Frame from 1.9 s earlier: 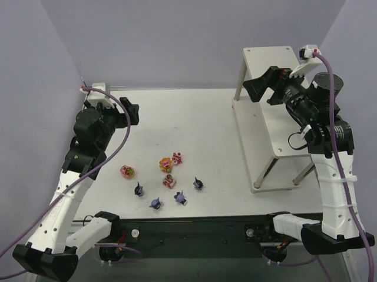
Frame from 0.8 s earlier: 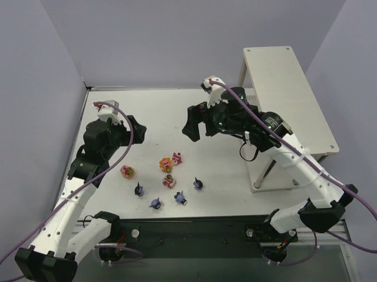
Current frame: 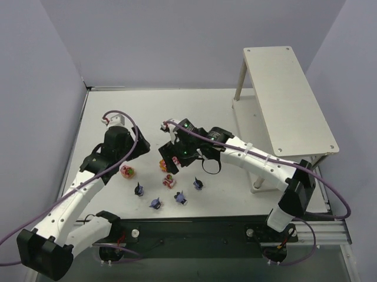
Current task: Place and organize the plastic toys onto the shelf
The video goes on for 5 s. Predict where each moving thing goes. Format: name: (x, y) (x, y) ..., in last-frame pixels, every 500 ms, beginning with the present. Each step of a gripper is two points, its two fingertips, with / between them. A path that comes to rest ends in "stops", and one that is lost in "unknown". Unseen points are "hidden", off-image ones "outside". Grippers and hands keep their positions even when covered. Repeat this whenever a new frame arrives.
pink cake slice toy: (169, 181) (169, 180) (168, 180) (164, 153) (215, 114) (255, 90) (262, 97) (269, 105) (266, 107) (269, 105) (269, 98)
robot's left gripper: (132, 151)/(149, 144) (113, 147)/(132, 139) (111, 147)/(129, 139) (110, 146)/(130, 138) (114, 142)/(134, 135) (119, 141)/(139, 136) (122, 144)/(142, 138) (125, 146)/(144, 141) stops
robot's right gripper: (168, 170)/(182, 159) (164, 181)/(170, 175) (165, 179)/(167, 177) (164, 153)/(166, 150) (215, 101)/(220, 100) (257, 85)/(262, 85) (268, 95)/(273, 95) (269, 99)/(276, 100) (260, 102)/(280, 103) (259, 106)/(277, 104) (264, 99)/(273, 98)

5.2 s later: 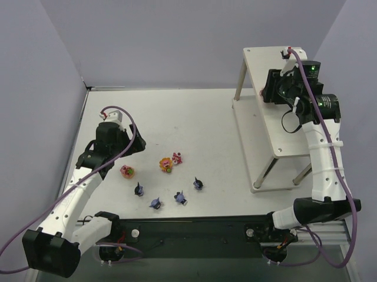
pink cake slice toy: (268, 93) (263, 72) (262, 66) (260, 64) stops
robot's left gripper: (126, 147)/(145, 142) (127, 148)/(146, 142) (127, 148)/(146, 143) (127, 148)/(146, 143) (127, 148)/(146, 143) (126, 148)/(145, 143) (124, 146)/(144, 140) (119, 153)/(138, 145) (103, 176)/(118, 160) (76, 169)/(90, 150) (76, 166)/(91, 147)
robot's right gripper: (263, 92)/(272, 92) (259, 70)/(268, 71) (257, 65)/(265, 65) (255, 62)/(264, 62) (249, 64)/(265, 64) (249, 62)/(273, 63) (234, 81)/(258, 75) (183, 149)/(198, 138) (153, 165)/(166, 154) (129, 173)/(140, 160) (121, 175)/(129, 164)

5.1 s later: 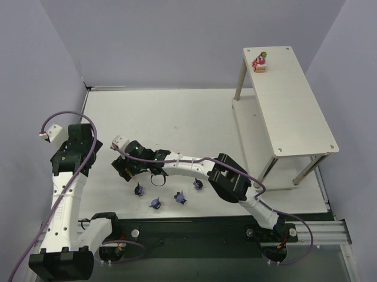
round strawberry tart toy: (127, 172) (128, 172) (130, 170) (153, 120) (228, 87) (275, 92) (272, 92) (267, 91) (268, 86) stops
robot's left gripper: (77, 166)/(91, 147) (79, 165)/(94, 147) (81, 166)/(97, 148) (88, 158)/(104, 142) (112, 146)/(129, 136) (116, 145)/(134, 136) (118, 145)/(136, 137) stops
robot's right gripper: (120, 175)/(128, 164) (125, 175)/(130, 169) (128, 172)/(131, 168) (148, 126)/(153, 123) (224, 86)/(230, 85) (263, 92)/(270, 92) (264, 93)/(270, 92) (265, 90)/(271, 89) (267, 84)/(273, 84) (262, 83)/(274, 82) (262, 79)/(284, 77)

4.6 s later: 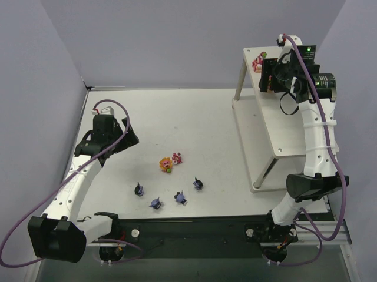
pink and yellow sunflower toy: (166, 165) (166, 165) (166, 165) (166, 165) (166, 165) (166, 165) (166, 165) (166, 165) (162, 155) (157, 140) (179, 115)
robot's left gripper: (120, 147)/(138, 139) (120, 147)/(138, 139) (122, 148)/(140, 140) (116, 147)/(135, 138) (116, 145)/(135, 136) (120, 146)/(138, 138) (120, 147)/(138, 138) (119, 146)/(137, 138) (117, 146)/(136, 137) (113, 144)/(131, 135) (116, 149)/(134, 140)
robot's right gripper: (260, 84)/(275, 83) (262, 76)/(286, 74) (194, 123)/(210, 110) (162, 163)/(173, 150) (163, 166)/(167, 153) (162, 160)/(164, 148) (163, 166)/(164, 156) (163, 166)/(163, 161) (163, 167)/(164, 163) (156, 154)/(159, 151) (177, 104)/(182, 102)

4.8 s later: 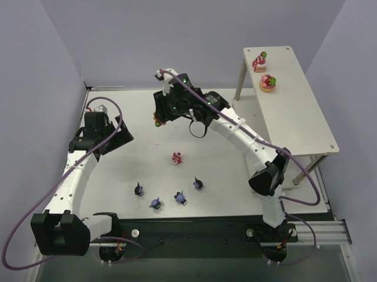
pink and yellow sunflower toy: (160, 119) (223, 108) (270, 103) (272, 103) (274, 103) (276, 104) stops
robot's left gripper: (115, 147)/(133, 137) (119, 151)/(136, 143) (123, 152)/(140, 143) (124, 152)/(141, 144) stops
robot's right gripper: (156, 116)/(161, 114) (222, 87)/(228, 87) (269, 99)/(275, 101) (274, 100)/(280, 102) (274, 98)/(280, 101) (273, 98)/(280, 101) (272, 97)/(283, 101) (272, 97)/(285, 101) (274, 94)/(290, 97) (191, 129)/(202, 118) (171, 165)/(177, 158)

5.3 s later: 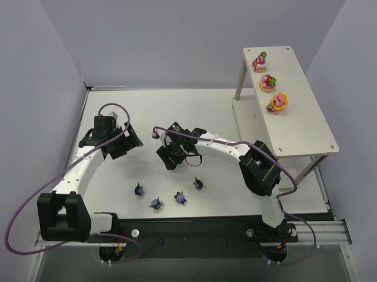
small pink and white bear toy: hidden (178, 159) (178, 159) (178, 159) (177, 161) (178, 158) (186, 133) (233, 127) (268, 126) (273, 129) (275, 132)
robot's left gripper: (126, 153)/(142, 144) (127, 152)/(143, 143) (126, 152)/(142, 143) (126, 153)/(142, 144) (126, 154)/(142, 145) (126, 154)/(142, 145) (127, 153)/(143, 144) (129, 155)/(144, 146) (132, 156)/(147, 147) (133, 157)/(148, 148) (135, 156)/(149, 147)
robot's right gripper: (168, 168)/(173, 162) (170, 161)/(176, 155) (172, 156)/(178, 149) (175, 155)/(178, 149) (173, 162)/(176, 156) (174, 160)/(177, 157) (180, 127)/(184, 124) (233, 128)/(239, 127) (273, 120)/(279, 121) (274, 126)/(280, 127) (277, 129)/(283, 131)

